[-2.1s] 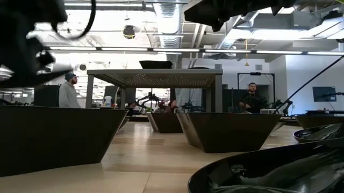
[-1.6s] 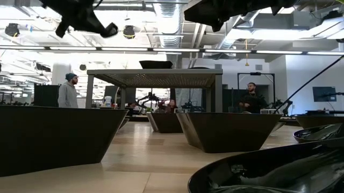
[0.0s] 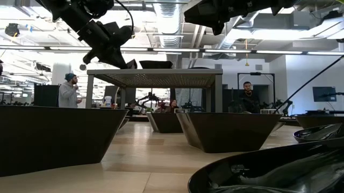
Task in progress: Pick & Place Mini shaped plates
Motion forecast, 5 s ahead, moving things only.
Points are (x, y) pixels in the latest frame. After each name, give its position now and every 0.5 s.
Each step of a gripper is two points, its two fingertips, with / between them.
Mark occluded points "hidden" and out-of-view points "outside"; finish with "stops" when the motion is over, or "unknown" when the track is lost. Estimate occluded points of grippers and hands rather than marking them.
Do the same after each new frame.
black angular mini bowl: (168, 122) (168, 122) (168, 122) (168, 122) (168, 122) (169, 122) (144, 71) (150, 41) (156, 56) (157, 61) (157, 66)
robot's left gripper: (125, 68)/(126, 68) (124, 70)/(125, 70) (123, 37)/(124, 34) (121, 24)/(121, 20) (124, 24)/(124, 21) (123, 25)/(123, 21) (123, 24)/(123, 21) (122, 16)/(121, 13) (122, 16)/(120, 13) (121, 16)/(120, 13) outside
robot's right gripper: (184, 15)/(184, 20) (179, 19)/(180, 23) outside/(172, 2) (165, 66)/(164, 67) (172, 120)/(171, 116) (177, 124)/(177, 123) (147, 51)/(147, 51) (155, 40)/(155, 40) (158, 53)/(158, 53) (159, 49)/(160, 49) (192, 5)/(192, 8)

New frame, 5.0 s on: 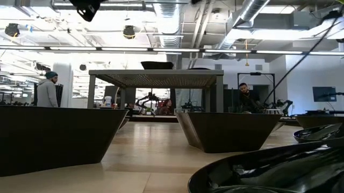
black teardrop mini plate: (103, 126) (103, 126) (103, 126) (103, 126) hidden hidden (105, 119) (102, 104) (97, 89) (103, 85) (115, 88)
robot's left gripper: outside (63, 46)/(57, 40) (57, 96)/(47, 95) (77, 113)/(69, 115) (83, 114)/(75, 117) (84, 128)/(78, 131) (94, 111)/(94, 111) (83, 98)/(83, 98) (79, 73)/(78, 73) (76, 71)/(75, 71) (89, 67)/(85, 67)
robot's right gripper: (192, 5)/(192, 8) (195, 47)/(191, 49) (191, 42)/(188, 45) (184, 36)/(182, 39) (184, 36)/(182, 39) (184, 36)/(182, 39) (184, 36)/(182, 39) (163, 50)/(159, 51) (120, 85)/(118, 86) (117, 81)/(116, 82) (117, 82)/(117, 82)

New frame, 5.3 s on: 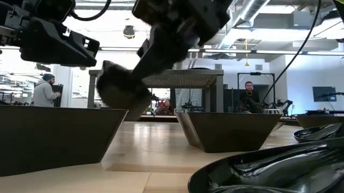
black teardrop mini plate: (123, 90) (171, 60) (199, 50) (199, 61) (201, 63) (201, 66) (201, 66) (199, 64) (194, 57) (189, 50) (195, 55)
robot's left gripper: (93, 63)/(85, 62) (96, 61)/(89, 59) (96, 60)/(89, 58) (96, 60)/(89, 58) (101, 61)/(94, 60) stops
robot's right gripper: (131, 77)/(131, 77) (184, 12)/(184, 12) (192, 50)/(192, 50) (191, 48)/(191, 48) (197, 58)/(197, 58) (194, 57)/(197, 58) (193, 58)/(196, 58) (192, 68)/(194, 68) (193, 69)/(193, 69) (183, 47)/(183, 47) (204, 55)/(204, 55)

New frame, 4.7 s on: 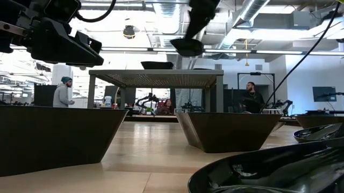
black teardrop mini plate: (187, 47) (200, 61) (204, 68) (201, 70) (201, 70) (201, 70) (201, 70) hidden hidden hidden (201, 70)
black angular mini bowl: (228, 131) (228, 131) (228, 131) (228, 131) (228, 131) (228, 131) (226, 131) (223, 130) (217, 112) (192, 67) (161, 42)
robot's left gripper: (100, 61)/(94, 60) (101, 62)/(95, 60) (102, 62)/(96, 61) (102, 61)/(96, 60) (85, 42)/(76, 38) (79, 43)/(70, 35) (82, 43)/(73, 36) stops
robot's right gripper: (185, 42)/(185, 42) (204, 59)/(204, 59) (204, 59)/(203, 59) (203, 47)/(201, 48) (208, 16)/(206, 19) (198, 76)/(193, 81) (243, 108)/(231, 113) (228, 128)/(218, 129) (228, 132)/(227, 132) (190, 50)/(190, 50) (164, 48)/(164, 48)

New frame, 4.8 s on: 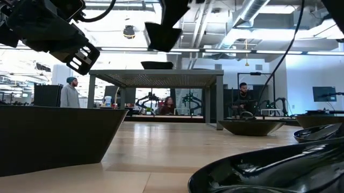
black angular mini bowl: (163, 36) (159, 51) (160, 58) (159, 62) (157, 65) stops
black angular mini bowl: (54, 139) (54, 139) (54, 139) (54, 139) (54, 139) (54, 139) (54, 139) (68, 125) (104, 90) (139, 55) (160, 39)
robot's left gripper: (83, 42)/(74, 35) (83, 42)/(75, 35) (83, 41)/(75, 34) (83, 41)/(74, 34) outside (57, 9)/outside (2, 80)/outside outside (28, 110)/(27, 110) (134, 14)/(134, 14) (149, 48)/(149, 48)
robot's right gripper: (163, 37)/(163, 37) (156, 49)/(156, 49) (158, 57)/(158, 57) (155, 44)/(155, 44) outside (230, 13)/(227, 16) (231, 11)/(229, 15) (233, 7)/(230, 11) stops

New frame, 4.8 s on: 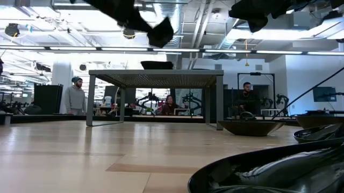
black angular mini bowl: (161, 34) (159, 47) (157, 60) (156, 65) stops
robot's left gripper: (155, 31)/(155, 31) (150, 47)/(150, 47) (147, 52)/(147, 51) (147, 17)/(145, 15) outside outside outside stops
robot's right gripper: (232, 7)/(230, 11) (232, 8)/(230, 11) (232, 7)/(230, 11) (230, 3)/(228, 7) (211, 18)/(210, 22) (174, 26)/(173, 28) (214, 88)/(215, 89) (222, 110)/(225, 110) (222, 119)/(225, 119) (228, 129)/(231, 128) (233, 128)/(233, 128)

